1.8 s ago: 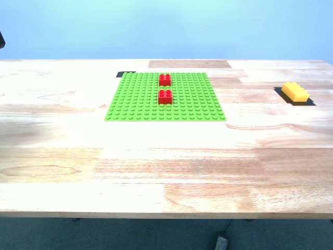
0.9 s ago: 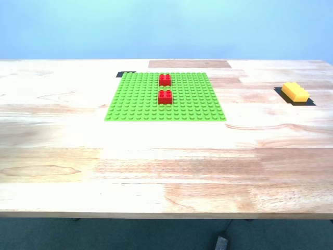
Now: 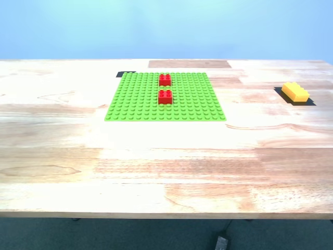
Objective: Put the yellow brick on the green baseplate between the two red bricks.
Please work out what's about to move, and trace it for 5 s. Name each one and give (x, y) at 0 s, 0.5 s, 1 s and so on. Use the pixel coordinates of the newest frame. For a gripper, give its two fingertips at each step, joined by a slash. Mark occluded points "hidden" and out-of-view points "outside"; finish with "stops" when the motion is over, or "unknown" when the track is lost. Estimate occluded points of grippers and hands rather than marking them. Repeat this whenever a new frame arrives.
yellow brick: (295, 92) (295, 92) (295, 92) (295, 92) (295, 92) (295, 66) (235, 39) (182, 39) (165, 69) (165, 76) (164, 82)
right gripper: outside (319, 30)/(332, 30) (293, 70)/(317, 69) (287, 89)/(310, 89) (286, 95)/(304, 92) (287, 69)/(303, 64) (232, 46)/(241, 39) (182, 48)/(184, 39) (165, 77)/(166, 67) (165, 83)/(166, 74) (165, 89)/(165, 80)

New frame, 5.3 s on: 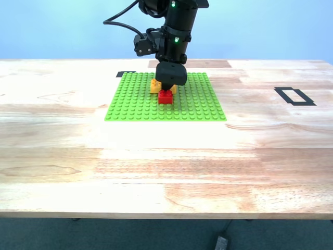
right gripper: (164, 92)/(165, 84) (166, 92)/(166, 83) (163, 77)/(164, 73) (164, 79)/(165, 76) (165, 84)/(165, 82) (170, 60)/(171, 58) (182, 9)/(184, 6) outside outside outside outside

